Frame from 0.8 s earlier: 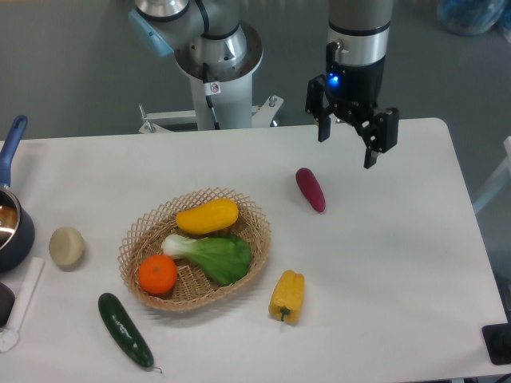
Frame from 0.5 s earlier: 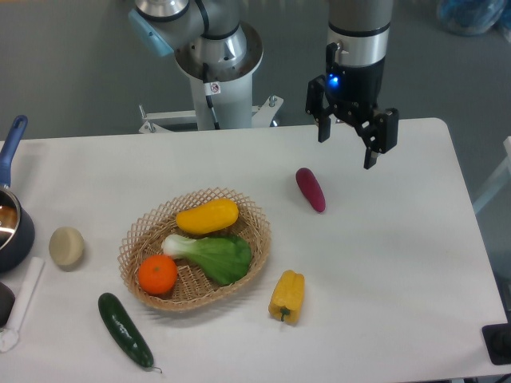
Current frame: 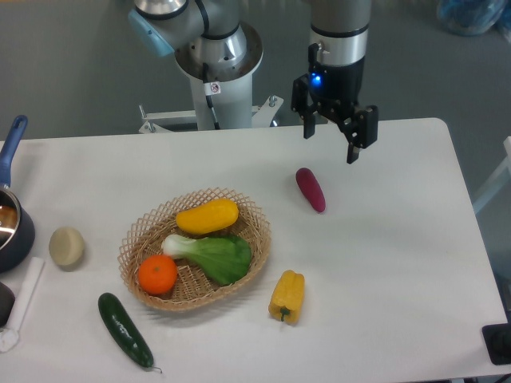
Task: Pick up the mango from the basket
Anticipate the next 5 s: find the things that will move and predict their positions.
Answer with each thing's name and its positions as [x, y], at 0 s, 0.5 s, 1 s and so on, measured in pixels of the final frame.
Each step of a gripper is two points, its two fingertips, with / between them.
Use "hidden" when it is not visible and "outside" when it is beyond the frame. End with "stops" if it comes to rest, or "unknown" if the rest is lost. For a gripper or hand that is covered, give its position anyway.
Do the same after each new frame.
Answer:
gripper: [351, 161]/[311, 138] [321, 168]/[279, 148] [271, 189]/[230, 168] [250, 208]/[212, 185] [245, 221]/[212, 193] [243, 229]/[216, 199] [239, 226]/[212, 196] [236, 228]/[208, 198] stops

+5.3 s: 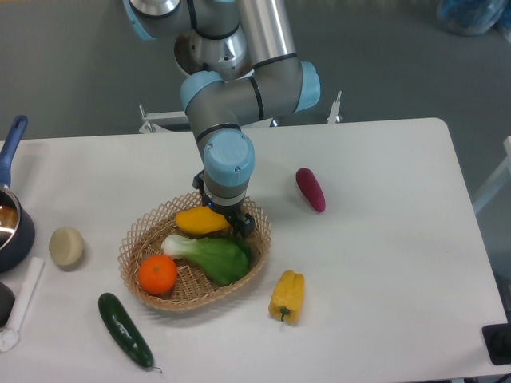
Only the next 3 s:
yellow mango: [208, 216] [208, 216] [205, 221] [206, 226] [216, 226] [235, 226] [252, 228]
gripper: [237, 229]/[209, 200] [237, 229]/[209, 200] [234, 227]/[212, 204] [233, 226]/[216, 208] [244, 225]/[226, 209] [265, 222]/[243, 206] [294, 227]/[267, 212]

